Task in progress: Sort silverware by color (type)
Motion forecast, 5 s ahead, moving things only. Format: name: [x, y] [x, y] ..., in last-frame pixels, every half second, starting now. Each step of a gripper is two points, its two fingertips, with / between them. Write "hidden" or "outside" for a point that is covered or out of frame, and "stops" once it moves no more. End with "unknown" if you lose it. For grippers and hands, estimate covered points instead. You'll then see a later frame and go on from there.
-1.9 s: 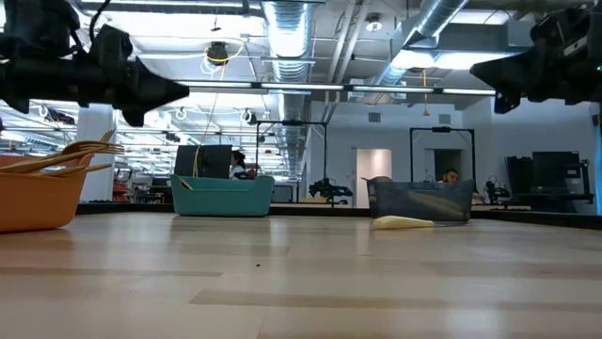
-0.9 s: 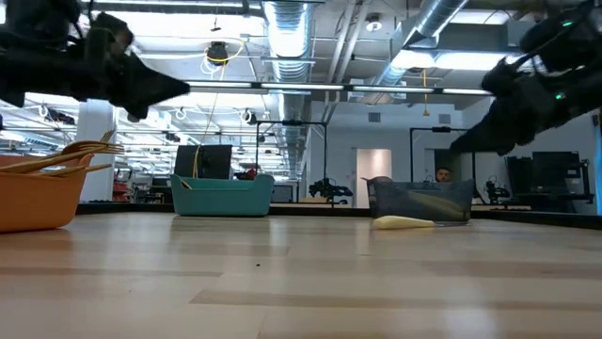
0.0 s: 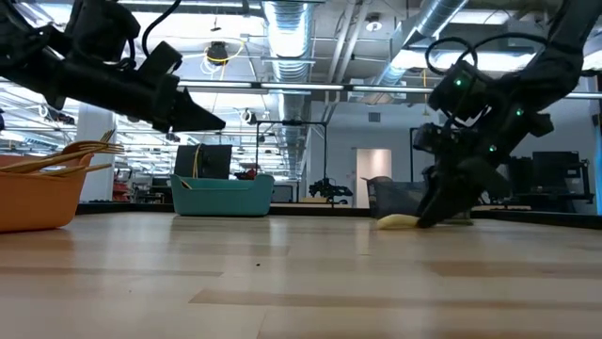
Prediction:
yellow knife: [422, 222] [415, 195] [402, 137] [400, 131] [411, 182] [412, 194] stops
robot's left gripper: [223, 126]/[225, 125] [222, 130]/[224, 129] [221, 131]/[224, 130] [218, 139]/[221, 139] [221, 119]/[223, 116] [202, 83]/[204, 79] [186, 66]/[185, 61] [166, 49]/[163, 44] [164, 82]/[162, 77] stops
robot's right gripper: [418, 226]/[413, 223] [408, 224]/[408, 224] [383, 136]/[384, 136] [379, 120]/[380, 119] [391, 165]/[393, 162] [398, 77]/[397, 80] [442, 48]/[442, 48] [490, 14]/[490, 14] [486, 45]/[485, 46] [484, 55]/[483, 57] [497, 101]/[495, 103]

